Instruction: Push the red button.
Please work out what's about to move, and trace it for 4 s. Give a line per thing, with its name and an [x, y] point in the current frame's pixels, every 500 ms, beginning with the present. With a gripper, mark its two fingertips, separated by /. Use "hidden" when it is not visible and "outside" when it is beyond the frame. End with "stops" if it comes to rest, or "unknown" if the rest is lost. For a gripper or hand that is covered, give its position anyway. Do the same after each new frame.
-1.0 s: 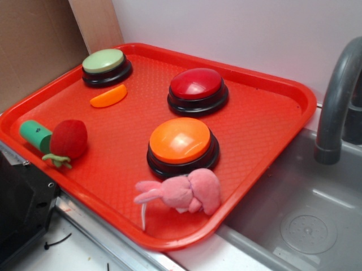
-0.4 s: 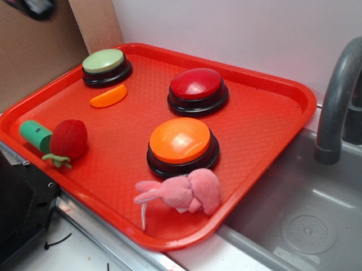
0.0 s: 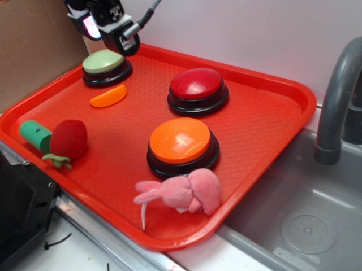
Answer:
robot's right gripper: [102, 37]/[129, 47] [104, 38]/[132, 49] [165, 49]/[195, 63] [181, 66]/[209, 80] [185, 75]/[212, 89] [181, 75]/[209, 90] [167, 50]/[196, 63] [153, 37]/[184, 48] [140, 28]/[172, 39]

